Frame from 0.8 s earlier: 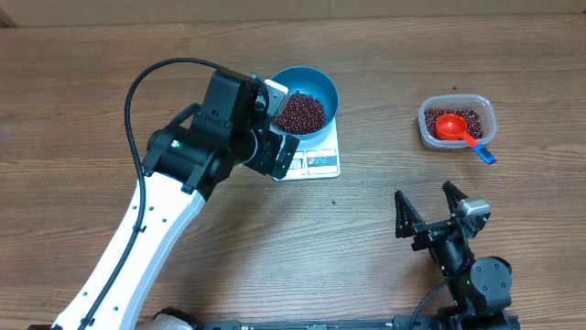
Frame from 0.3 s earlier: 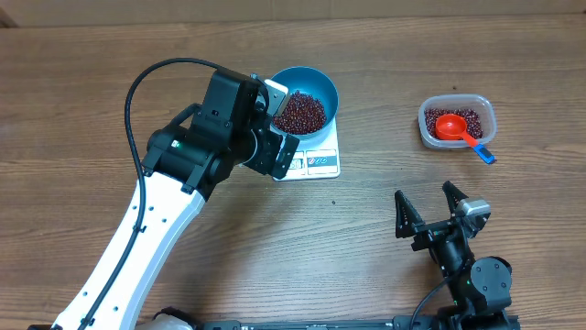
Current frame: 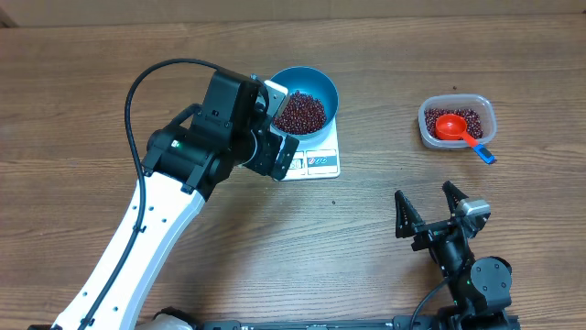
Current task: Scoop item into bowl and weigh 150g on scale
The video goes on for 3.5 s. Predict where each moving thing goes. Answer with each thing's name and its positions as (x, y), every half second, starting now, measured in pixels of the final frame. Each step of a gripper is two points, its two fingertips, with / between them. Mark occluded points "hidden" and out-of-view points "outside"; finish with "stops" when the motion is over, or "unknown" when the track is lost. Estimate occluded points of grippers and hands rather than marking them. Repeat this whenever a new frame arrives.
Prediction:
robot's left gripper: (247, 128)/(293, 150) (222, 152)/(272, 173) (200, 198)/(245, 208) (203, 196)/(243, 206) stops

